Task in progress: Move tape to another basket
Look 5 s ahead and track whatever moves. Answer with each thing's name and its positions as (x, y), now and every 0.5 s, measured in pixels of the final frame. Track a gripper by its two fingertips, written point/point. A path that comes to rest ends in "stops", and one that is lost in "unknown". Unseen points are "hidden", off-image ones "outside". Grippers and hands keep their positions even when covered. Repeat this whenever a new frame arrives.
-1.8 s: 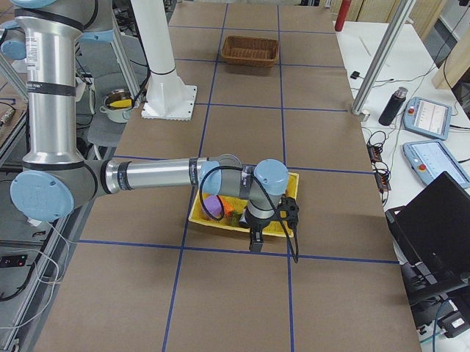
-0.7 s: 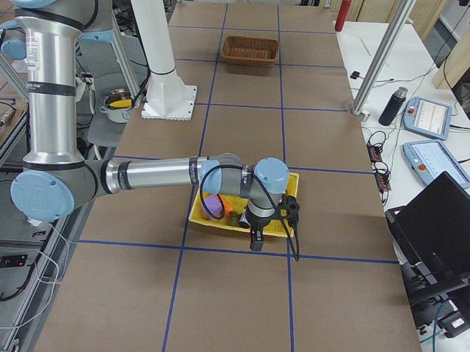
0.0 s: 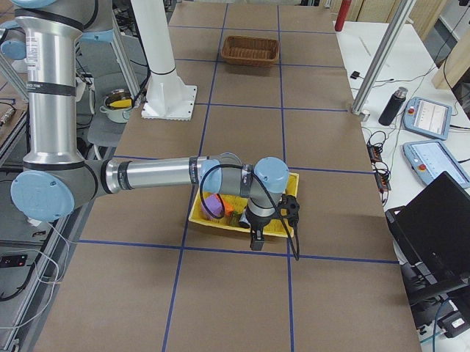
robot's right gripper: (252, 220)/(253, 246) (253, 215)/(256, 241) (263, 206)/(267, 231) (262, 203)/(266, 228) (266, 198)/(272, 222) (266, 191)/(277, 211) (260, 190)/(273, 207) (261, 190)/(275, 206) (258, 192)/(271, 208) (256, 195)/(267, 209) (259, 200)/(262, 204)

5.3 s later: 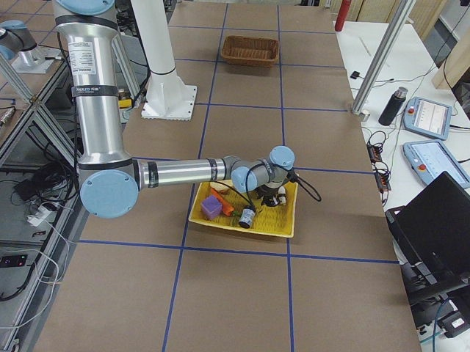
yellow tape roll: (255, 193) (268, 172) (280, 147) (289, 119) (281, 98) (271, 82) (261, 69) (251, 57) (245, 48) (241, 42) (238, 38)
robot's left gripper: outside outside outside outside/(278, 3) (282, 6)/(283, 7) (280, 20)/(285, 14) (271, 36)/(278, 28) (264, 43)/(271, 32) (258, 41)/(266, 27) (251, 37)/(260, 22) (244, 35)/(253, 19)
robot's right gripper: (260, 195)/(263, 199) (266, 177)/(269, 181) (282, 145)/(284, 149) (289, 123)/(290, 127) (282, 108)/(283, 113) (269, 92)/(269, 96) (257, 76)/(257, 81) (250, 66)/(250, 71) (245, 56)/(245, 61) (240, 48)/(240, 53) (239, 47)/(239, 52)

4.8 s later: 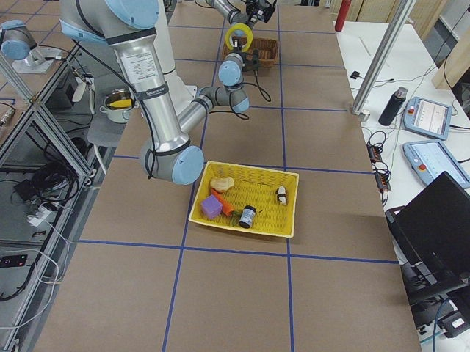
yellow tape roll: (239, 37) (238, 38) (238, 38) (237, 39) (236, 38) (235, 37) (246, 36) (257, 35) (266, 34) (271, 29) (266, 32)
robot's left gripper: (246, 36)/(255, 20) (240, 36)/(249, 20) (236, 37)/(246, 21) (235, 38)/(244, 23) (237, 36)/(242, 28) (238, 34)/(240, 30) (238, 34)/(240, 30) (245, 32)/(247, 28) (270, 31)/(272, 27) (274, 29)/(275, 28) (265, 34)/(266, 35)
robot's right gripper: (239, 47)/(239, 52) (239, 48)/(239, 52) (238, 48)/(238, 53) (238, 48)/(238, 53) (238, 47)/(238, 52) (237, 43)/(237, 54) (238, 43)/(238, 63) (256, 61)/(256, 82) (289, 90)/(291, 112) (307, 127)/(312, 148) (300, 164)/(309, 183)

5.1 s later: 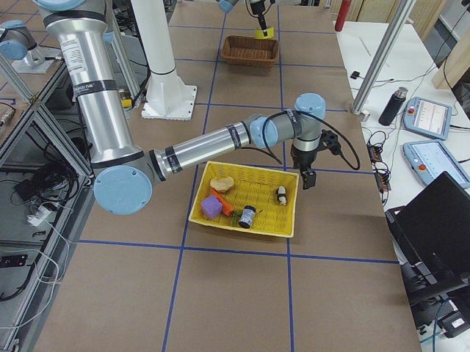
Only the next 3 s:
yellow tape roll: (264, 33) (258, 43) (253, 51) stops
robot's left gripper: (263, 37)/(264, 38) (255, 46)/(256, 48) (251, 48)/(252, 52) (255, 30)/(254, 38) outside/(260, 3) outside outside
robot's right gripper: (296, 169)/(306, 188) (284, 180)/(293, 199) (279, 185)/(287, 204) (275, 188)/(283, 208) (273, 192)/(280, 213) (270, 202)/(273, 226) (257, 218)/(258, 244)

